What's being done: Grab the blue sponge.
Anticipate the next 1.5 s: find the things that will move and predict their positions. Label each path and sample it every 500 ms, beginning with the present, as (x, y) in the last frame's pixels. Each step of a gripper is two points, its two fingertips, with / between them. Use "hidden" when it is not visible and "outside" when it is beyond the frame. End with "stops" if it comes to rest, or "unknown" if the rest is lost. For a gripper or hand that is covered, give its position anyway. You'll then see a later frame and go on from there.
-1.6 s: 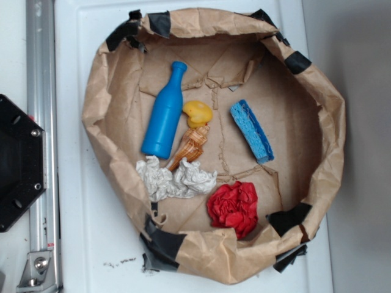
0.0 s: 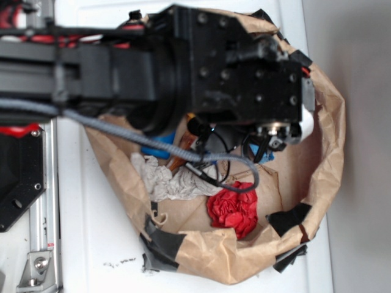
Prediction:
blue sponge: (252, 131) (252, 131) (255, 113) (246, 59)
crumpled red paper: (233, 208) (235, 212) (239, 215) (241, 216)
black robot gripper: (223, 128)/(263, 106) (232, 137)/(269, 119) (244, 118)/(265, 108) (235, 69)/(257, 57)

